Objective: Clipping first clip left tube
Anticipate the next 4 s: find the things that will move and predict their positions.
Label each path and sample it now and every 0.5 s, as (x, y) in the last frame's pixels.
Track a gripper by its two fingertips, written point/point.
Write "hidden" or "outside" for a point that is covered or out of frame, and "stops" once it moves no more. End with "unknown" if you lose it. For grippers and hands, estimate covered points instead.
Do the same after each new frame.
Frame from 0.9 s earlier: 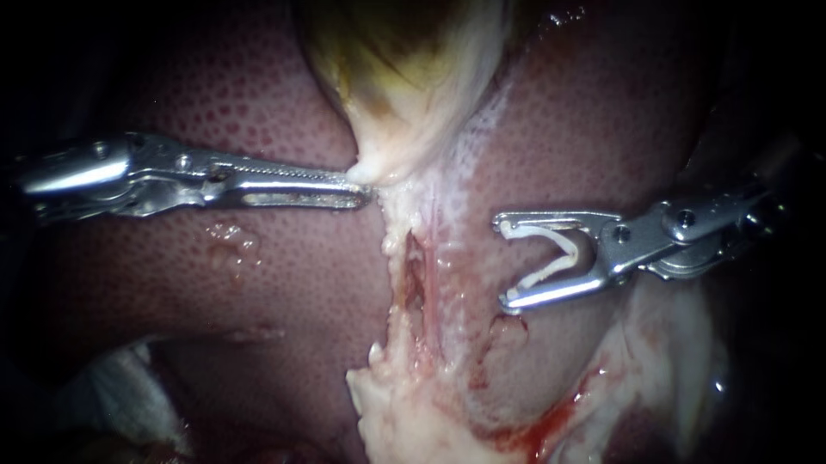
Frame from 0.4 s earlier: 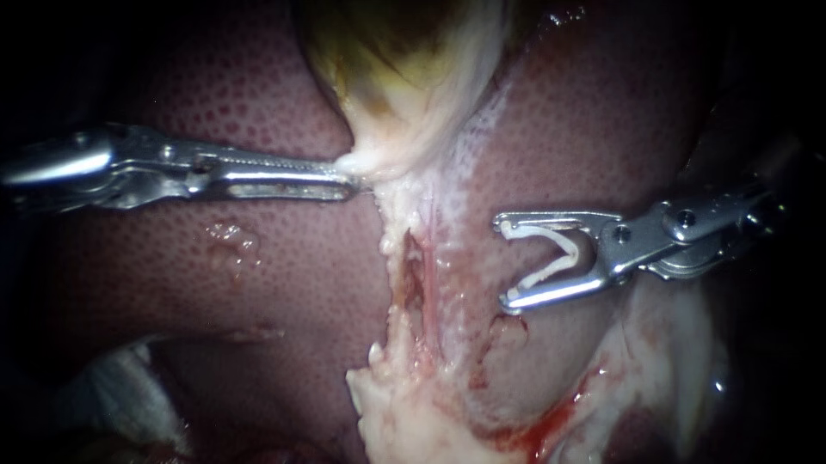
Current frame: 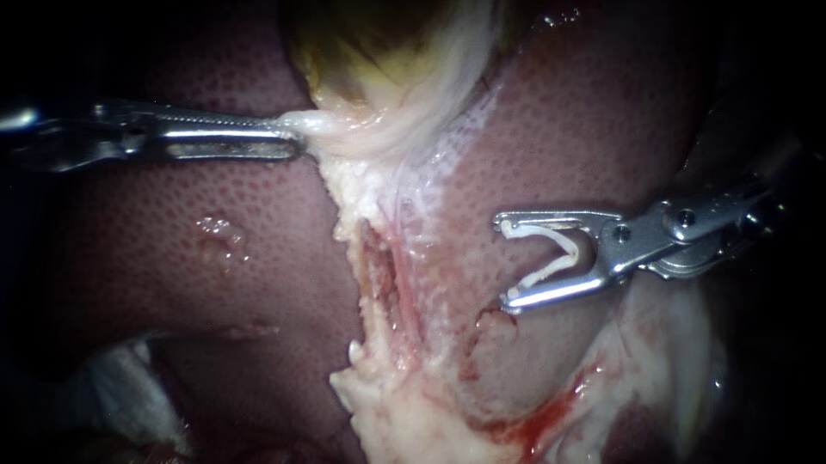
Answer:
white surgical clip: (542, 256) (539, 254) (452, 271) (405, 293) (392, 298) (381, 315) (369, 328) (363, 332) (356, 338)
left gripper: (302, 126)/(303, 148) (284, 116)/(285, 137) (289, 119)/(290, 140) (292, 121)/(293, 143) (296, 122)/(296, 144) (297, 123)/(297, 145) stops
right gripper: (496, 222)/(502, 305) (492, 219)/(499, 303) (409, 238)/(409, 317) (369, 259)/(365, 334) (361, 269)/(352, 343) (342, 290)/(344, 361) (329, 308)/(332, 373) (323, 317)/(327, 368) (318, 335)/(319, 347)

